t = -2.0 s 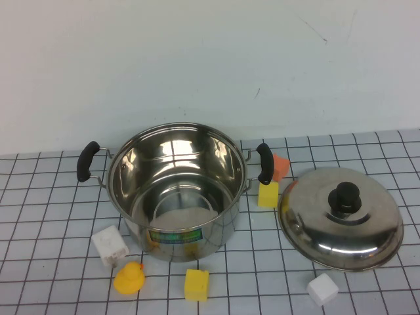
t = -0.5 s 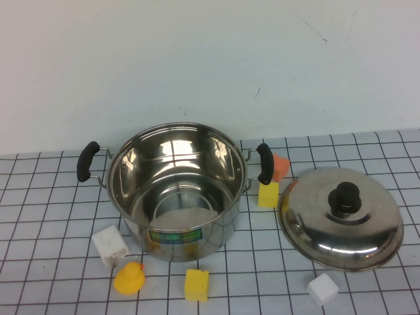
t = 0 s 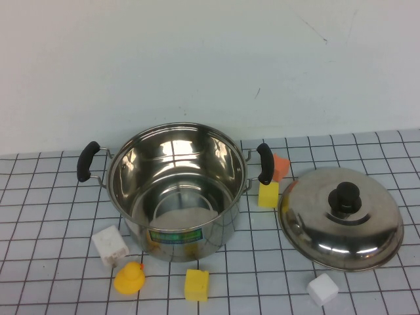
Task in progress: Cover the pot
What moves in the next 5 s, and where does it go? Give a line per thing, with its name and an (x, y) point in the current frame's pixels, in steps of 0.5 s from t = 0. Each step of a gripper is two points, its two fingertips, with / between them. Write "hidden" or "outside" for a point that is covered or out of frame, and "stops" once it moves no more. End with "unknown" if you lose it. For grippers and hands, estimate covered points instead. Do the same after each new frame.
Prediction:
steel pot lid with black knob: (341, 219) (341, 219) (341, 219) (341, 219) (343, 219) (366, 196) (381, 130) (343, 96) (278, 122) (213, 148) (174, 165)
robot's right gripper: outside outside (355, 192)/(393, 184) (335, 191)/(369, 183) (333, 195)/(357, 189) (369, 174)/(391, 172) (410, 85)/outside (272, 67)/(294, 53) (157, 125)/(174, 111) (153, 134)/(169, 120) (154, 137)/(171, 124)

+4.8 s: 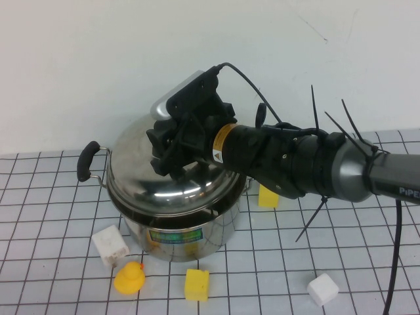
steel pot lid with black knob: (174, 164) (174, 167) (177, 172) (175, 173) (173, 170) (177, 175) (178, 175) (178, 175) (171, 169) (177, 173) (175, 172)
robot's right gripper: (153, 135)/(169, 122) (154, 138)/(170, 124) (155, 144)/(171, 130) (158, 145)/(174, 132) (151, 140)/(167, 126) (157, 145)/(173, 132) (151, 144)/(173, 127) (159, 149)/(182, 133) (154, 141)/(171, 129) (159, 145)/(176, 132) (157, 143)/(174, 131)

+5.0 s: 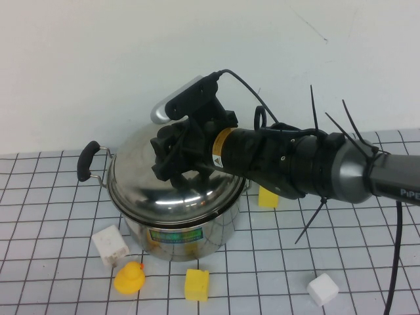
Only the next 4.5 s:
robot's right gripper: (157, 143)/(174, 131) (154, 145)/(173, 130) (166, 83)/(187, 66) (285, 34)/(285, 34) (398, 131)/(398, 131) outside outside outside outside outside

